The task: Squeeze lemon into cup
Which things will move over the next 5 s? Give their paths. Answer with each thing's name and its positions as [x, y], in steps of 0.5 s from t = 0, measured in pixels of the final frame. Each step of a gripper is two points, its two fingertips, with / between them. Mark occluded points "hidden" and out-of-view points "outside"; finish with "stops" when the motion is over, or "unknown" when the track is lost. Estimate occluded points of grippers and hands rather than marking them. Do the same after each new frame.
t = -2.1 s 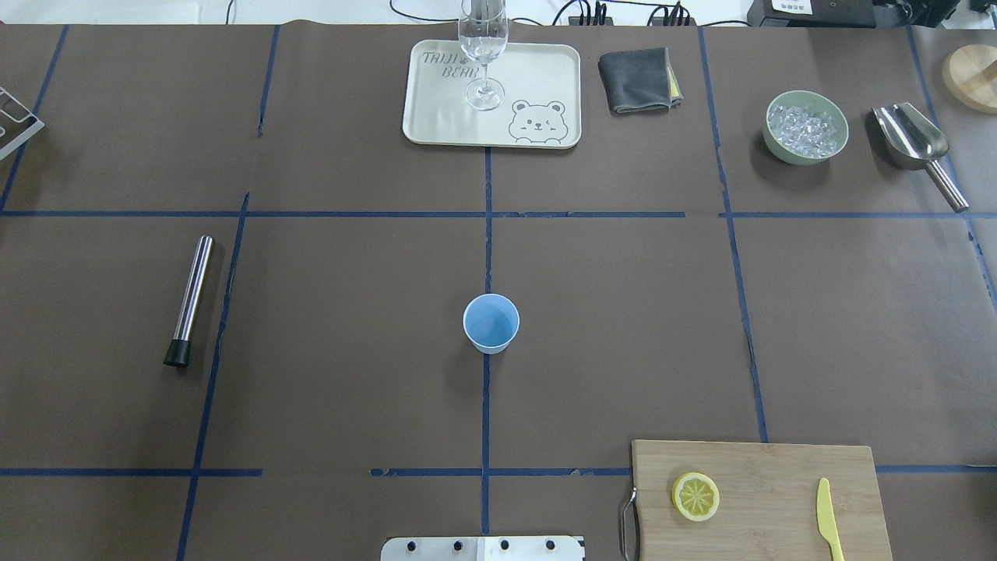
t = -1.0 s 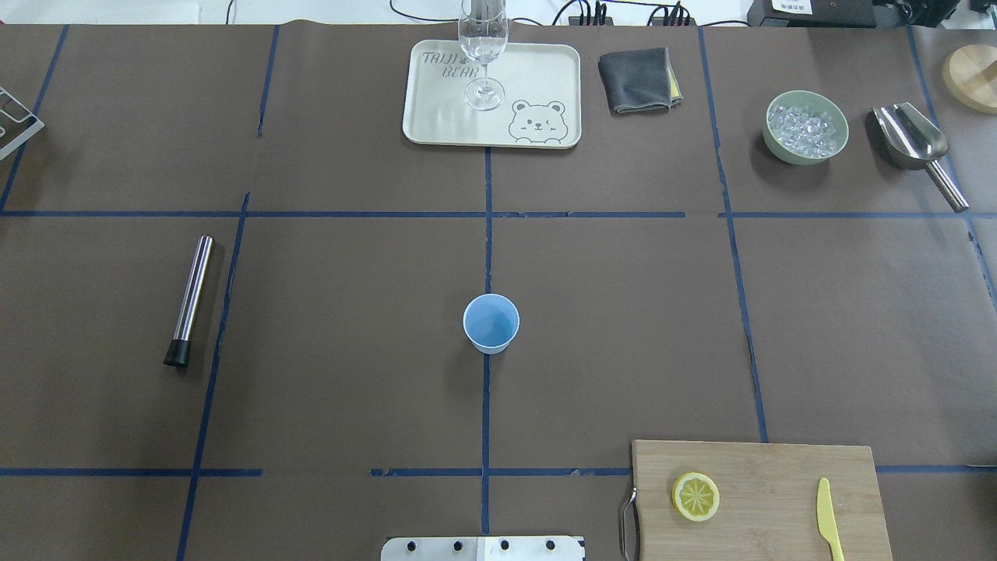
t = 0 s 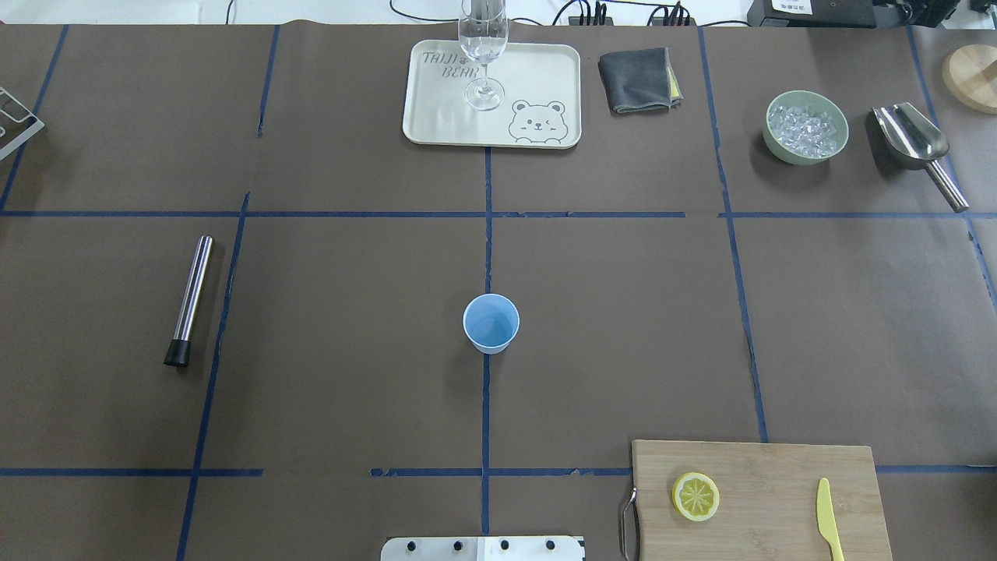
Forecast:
robot's right gripper: outside [929, 232]/[986, 216] [791, 324]/[853, 317] [717, 415]/[782, 409] [677, 461]/[740, 455] [671, 483]/[734, 475] [668, 490]/[729, 481] [657, 488]/[716, 480] [661, 487]/[718, 480] [664, 494]/[720, 486] [666, 499]/[717, 491]

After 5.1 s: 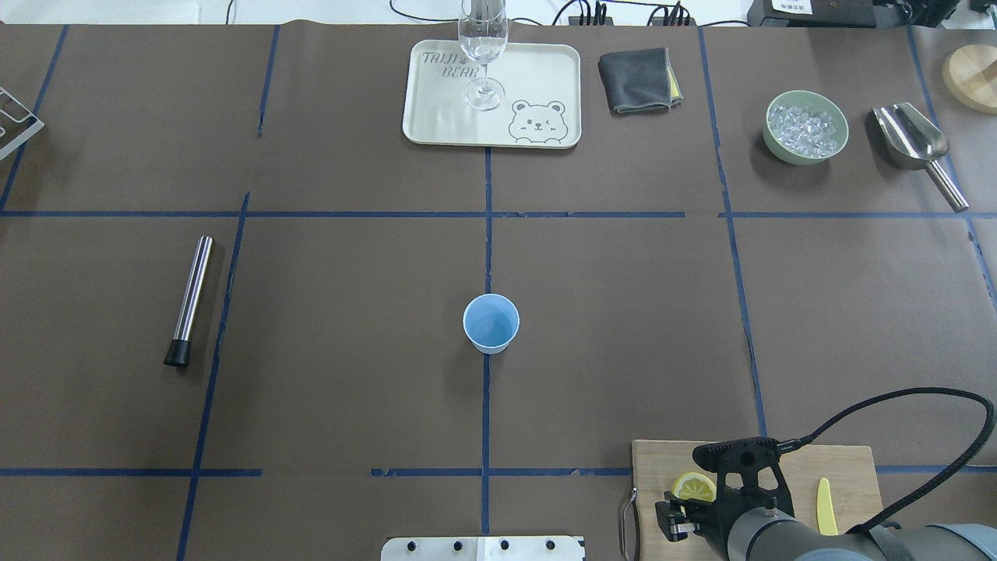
lemon slice: [696, 496] [696, 496] [696, 496] [696, 496] [696, 493] [696, 489] [693, 481] [689, 469] [674, 441] [662, 422] hidden
robot's right gripper: [668, 499]/[718, 491] [671, 502]/[725, 493] [669, 504]/[725, 495] [671, 504]/[723, 496] [675, 503]/[717, 496] [673, 500]/[715, 493] [666, 496]/[709, 490] [664, 483]/[699, 478] [654, 454]/[689, 451] [620, 412]/[656, 409] [547, 350]/[584, 350]

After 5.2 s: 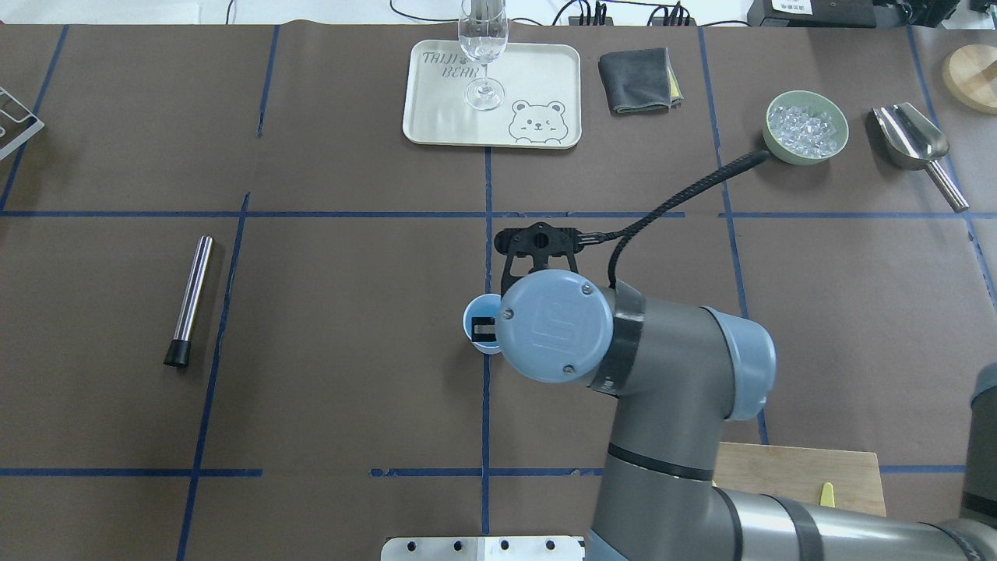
robot's left gripper: outside outside outside outside outside outside outside outside outside/[20, 142] [88, 174]/[137, 189] [146, 222]/[188, 228]
robot's right gripper: [511, 331]/[547, 331] [474, 317]/[509, 317] [478, 318]/[510, 317] [482, 318]/[507, 318] [468, 318]/[518, 317] [462, 313]/[525, 311] [514, 245]/[578, 234] [662, 166]/[724, 150] [848, 158]/[910, 146] outside outside

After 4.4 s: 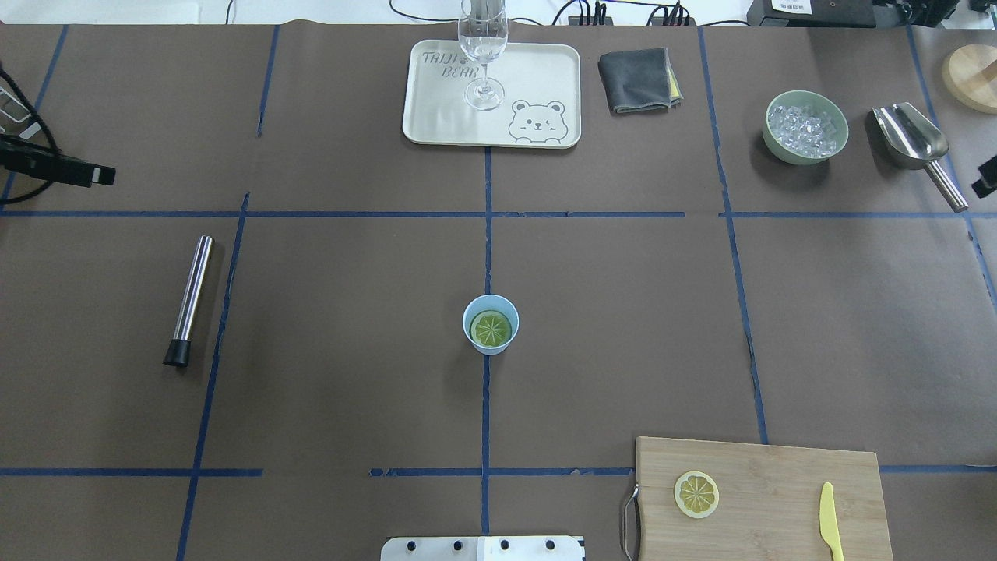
steel muddler with black tip: [190, 302] [190, 302] [190, 302] [190, 302] [190, 302] [190, 302] [190, 302] [190, 298] [223, 272] [282, 221] [363, 184]
robot's left gripper: [67, 160]/[116, 178] [139, 219]/[183, 226] [169, 218]/[207, 224] [170, 227]/[204, 233] [181, 243]/[215, 249] [186, 253]/[220, 260] [190, 258]/[220, 264] [201, 256]/[217, 260] [237, 230]/[252, 236] [309, 176]/[322, 188] [371, 137]/[382, 152]
robot's right gripper: [983, 195]/outside outside outside outside outside outside outside outside outside outside outside

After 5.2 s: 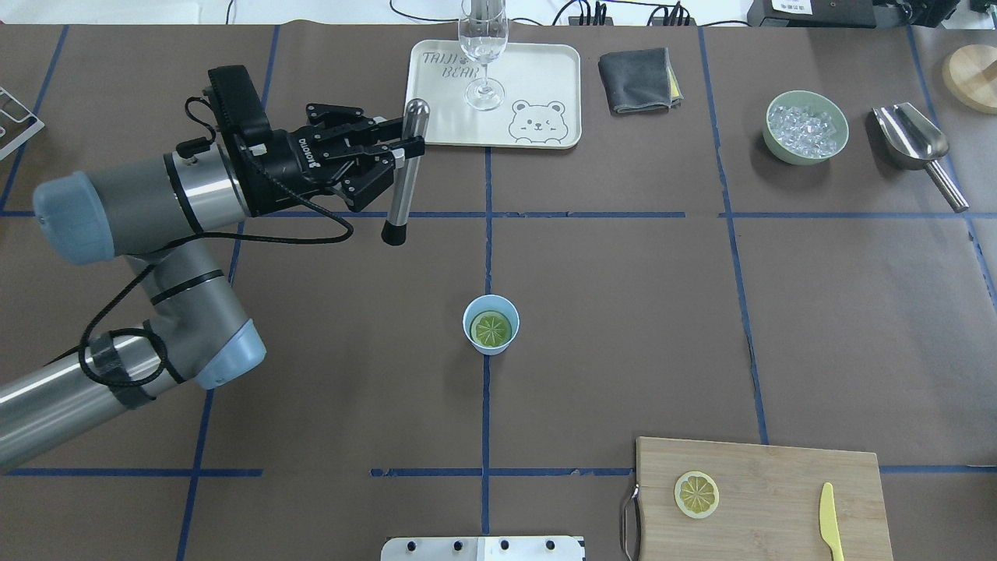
steel muddler with black tip: [405, 171] [475, 199] [501, 259] [503, 276] [502, 294] [502, 296] [495, 263] [470, 221] [420, 194] [331, 202] [236, 223]
robot's left gripper: [418, 127]/[428, 144] [487, 156]/[495, 175] [516, 228]/[524, 248] [513, 241]/[522, 260] [512, 261]/[521, 280] [510, 265]/[520, 283] [503, 232]/[513, 250] [478, 174]/[488, 191] [437, 147]/[448, 159] [363, 161]/[374, 168] [243, 175]/[256, 178]

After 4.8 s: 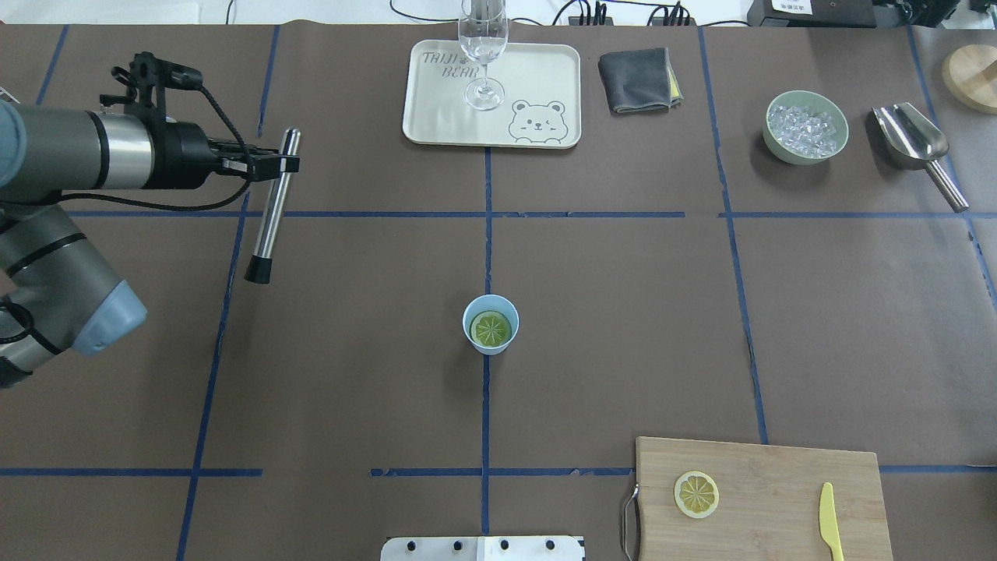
steel muddler with black tip: [274, 207] [180, 248] [136, 271] [137, 274] [150, 277] [163, 296] stops
robot's left gripper: [282, 161]/[295, 166] [183, 202]/[198, 205] [139, 227]/[154, 229] [135, 234]/[152, 235] [151, 228]/[169, 230] [174, 256]/[191, 258] [156, 252]/[205, 261] [87, 176]/[144, 196] outside outside outside

